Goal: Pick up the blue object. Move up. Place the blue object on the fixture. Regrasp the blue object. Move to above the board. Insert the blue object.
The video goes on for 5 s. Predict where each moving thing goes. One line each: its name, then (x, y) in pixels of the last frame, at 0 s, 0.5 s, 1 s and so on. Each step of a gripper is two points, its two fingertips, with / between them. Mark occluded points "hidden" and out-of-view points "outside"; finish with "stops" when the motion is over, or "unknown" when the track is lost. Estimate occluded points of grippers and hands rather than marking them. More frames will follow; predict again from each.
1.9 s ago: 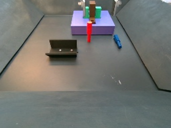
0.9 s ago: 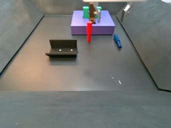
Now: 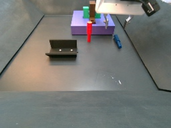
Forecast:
blue peg: (118, 41) (118, 41) (118, 41) (118, 41) (118, 41) (117, 41) (116, 40) (115, 40) (117, 32) (116, 29) (109, 26)
gripper: (106, 27)/(123, 28) (105, 31)/(121, 32) (106, 34)/(121, 34) (107, 37)/(122, 37) (107, 38)/(122, 38) (111, 38)/(118, 38) (110, 37)/(117, 37) (110, 37)/(116, 37) (110, 30)/(118, 30) (109, 27)/(117, 27) (102, 17)/(111, 18)

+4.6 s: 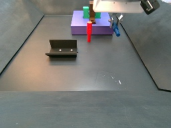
blue peg: (116, 29) (107, 25) (99, 21) (90, 16) (83, 25) (80, 26) (72, 36) (65, 40) (61, 41) stops
gripper: (109, 26)/(117, 26) (100, 15)/(109, 15) (92, 7)/(101, 8) (85, 10)/(94, 11) (79, 17)/(88, 17) (75, 18)/(84, 19) (69, 26)/(77, 28) (63, 30)/(71, 32) (57, 31)/(66, 32) (57, 32)/(65, 33) (56, 33)/(65, 34)

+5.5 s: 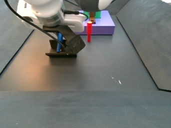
blue peg: (60, 42) (57, 39) (57, 40) (58, 41) stops
gripper: (56, 34)/(64, 35) (53, 30)/(61, 31) (53, 32)/(61, 32) (53, 33)/(61, 34) (53, 34)/(62, 35) (50, 34)/(66, 36) (45, 30)/(65, 33) (39, 26)/(59, 29) (35, 28)/(55, 31) (34, 30)/(54, 31) (35, 30)/(56, 30)

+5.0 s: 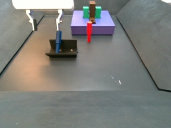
blue peg: (58, 42) (58, 42) (58, 42) (58, 42) (58, 42) (58, 42) (58, 42) (58, 42) (58, 42) (55, 41) (54, 40)
gripper: (35, 30)/(56, 30) (37, 29)/(58, 29) (45, 29)/(65, 29) (48, 32)/(67, 32) (48, 35)/(67, 36) (49, 35)/(68, 38) (48, 35)/(68, 37) (48, 34)/(67, 37) (47, 35)/(67, 38) (51, 35)/(60, 37) (49, 34)/(58, 36)

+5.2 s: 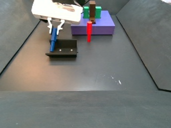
blue peg: (53, 40) (55, 39) (50, 20) hidden hidden hidden hidden hidden hidden hidden (92, 3)
gripper: (49, 34)/(58, 35) (51, 33)/(59, 35) (45, 12)/(55, 14) outside outside outside outside outside outside outside outside

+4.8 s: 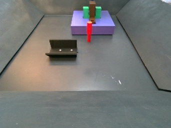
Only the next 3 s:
blue peg: (92, 2) (92, 4) (92, 6) (91, 7) (91, 7) hidden hidden
gripper: outside outside outside (87, 2)/(93, 2) (87, 4)/(93, 3) (87, 3)/(93, 3) (88, 6)/(94, 6)

